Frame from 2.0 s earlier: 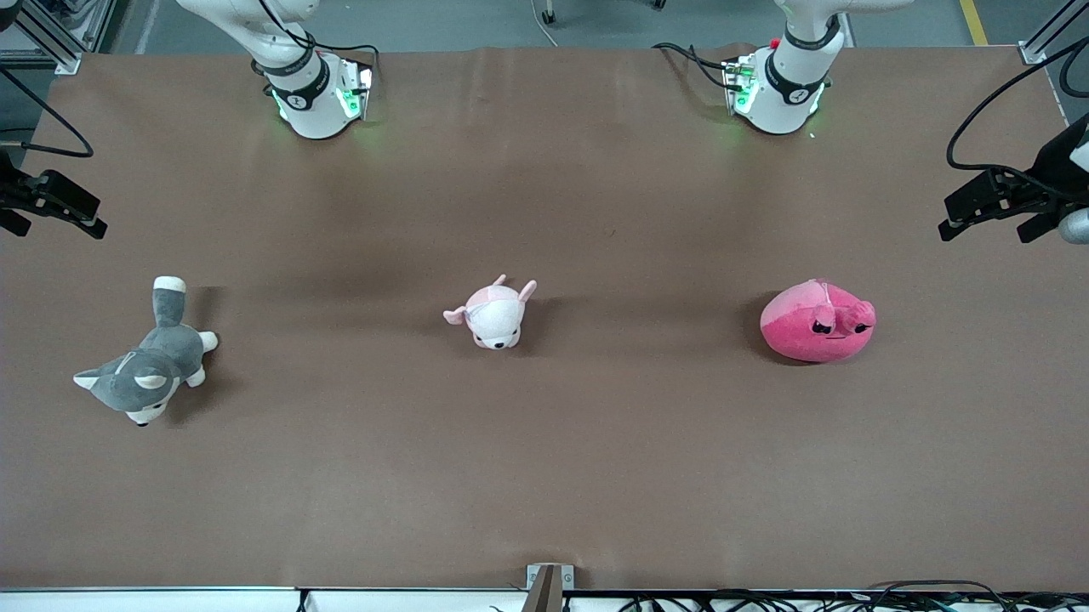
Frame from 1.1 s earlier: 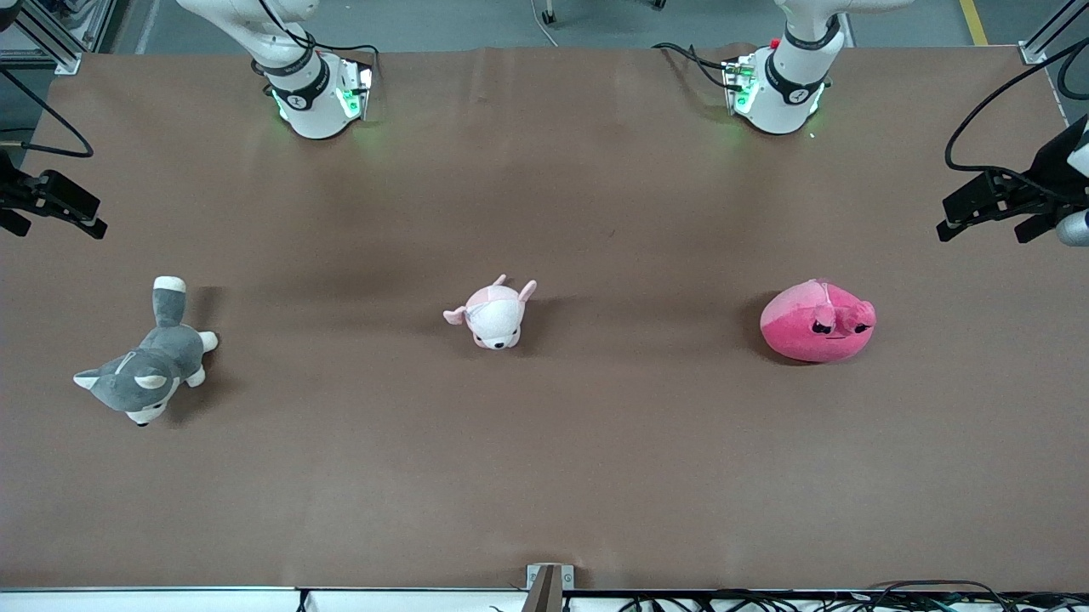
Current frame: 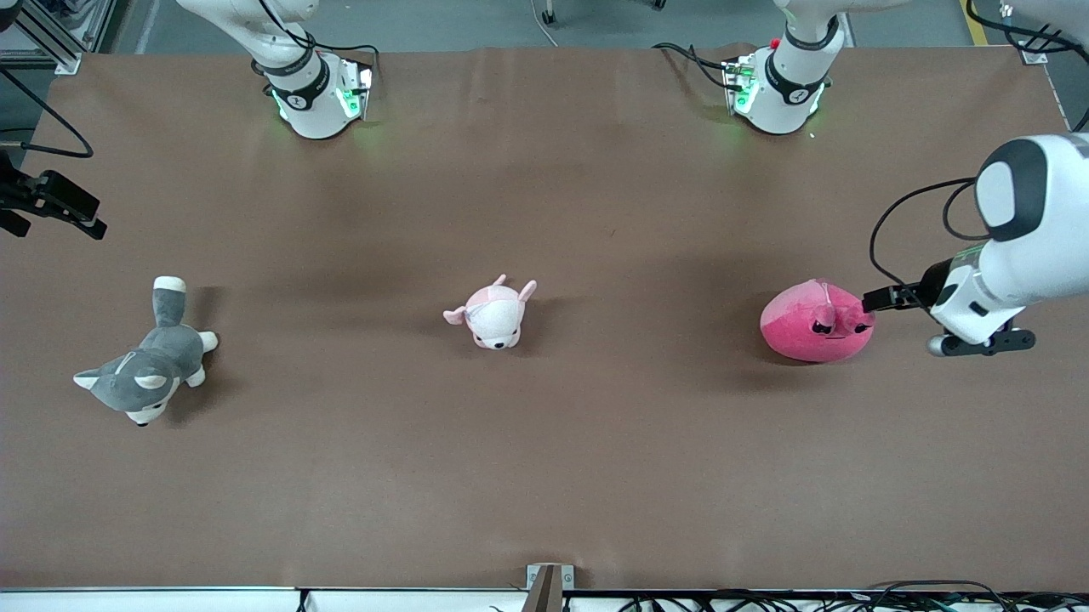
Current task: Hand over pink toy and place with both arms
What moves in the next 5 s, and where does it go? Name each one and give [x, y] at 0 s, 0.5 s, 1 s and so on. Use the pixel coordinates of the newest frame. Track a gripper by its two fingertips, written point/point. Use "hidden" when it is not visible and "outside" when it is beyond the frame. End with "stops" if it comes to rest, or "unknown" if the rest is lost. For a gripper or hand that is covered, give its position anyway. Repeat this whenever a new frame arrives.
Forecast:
bright pink round plush toy: [817, 321] [817, 321] [817, 322] [822, 339] [744, 309] [654, 271] [564, 233] [480, 201] [445, 227] [439, 234] [441, 235]
robot's left gripper: [867, 307]/[919, 302] [843, 321]/[891, 317] [848, 322]/[867, 320] [847, 328]/[854, 327] [777, 286]/[783, 284] [632, 216]/[639, 214] [496, 176]/[502, 176] [475, 165]/[481, 165] [444, 193]/[450, 193] [436, 199]/[442, 199] [436, 201]/[442, 201]
robot's right gripper: [28, 230]/[100, 233] [9, 231]/[83, 233] [14, 231]/[83, 232] [49, 226]/[112, 225] [83, 246]/[142, 244] [97, 255]/[150, 249] [189, 261]/[218, 251] [261, 236]/[287, 222] [351, 229]/[379, 212] [385, 224]/[415, 209] [381, 218]/[411, 204]

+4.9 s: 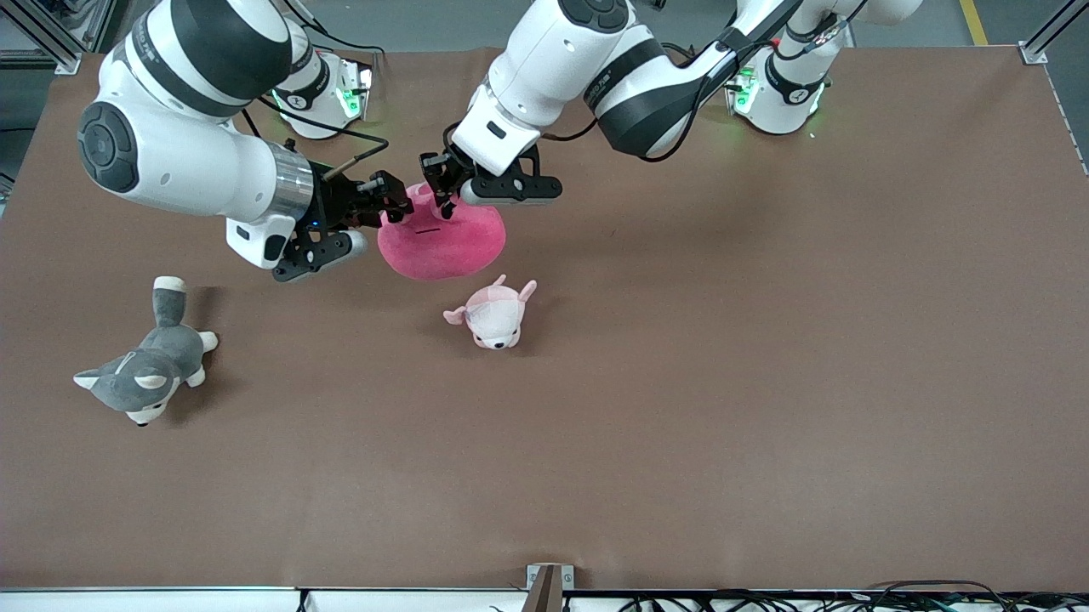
bright pink round plush toy: [441, 235] [444, 235] [448, 233] [398, 233] [353, 272] [308, 325] [293, 345] [308, 345] stops
robot's left gripper: [436, 201]/[442, 201] [436, 201]/[442, 201] [436, 201]/[442, 201] [427, 205]/[456, 206] [501, 194]/[563, 192] [646, 150]/[718, 147] [784, 195]/[856, 188] [888, 213]/[961, 210] [943, 213]/[1015, 215] [945, 214]/[1019, 217] [950, 216]/[1025, 218]
robot's right gripper: [382, 220]/[412, 206] [380, 214]/[408, 201] [392, 199]/[397, 197] [385, 196]/[389, 194] [301, 232]/[305, 231] [247, 303]/[250, 302] [262, 323]/[265, 321] [270, 325]/[273, 323] [272, 324]/[274, 322] [264, 328]/[278, 318] [202, 332]/[243, 323]

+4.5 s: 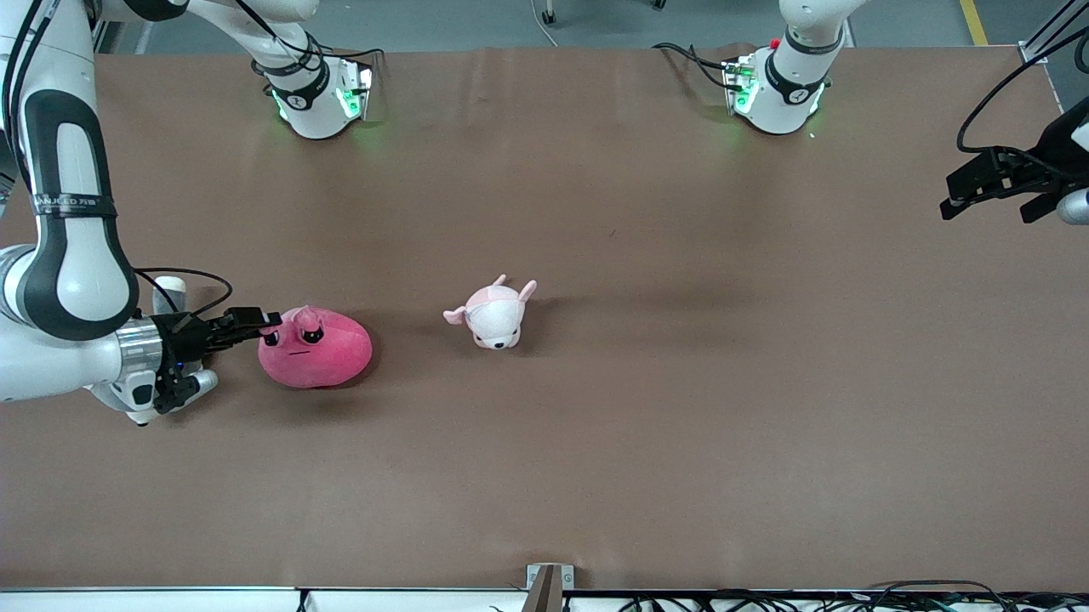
robot's right gripper: [263, 329]/[278, 318] [201, 332]/[242, 323] [79, 309]/[140, 306] [22, 298]/[90, 304] outside/[62, 294] outside/[54, 270] [16, 245]/[86, 251] [37, 235]/[103, 241] [22, 223]/[91, 229] [24, 219]/[95, 224] [29, 214]/[100, 218]

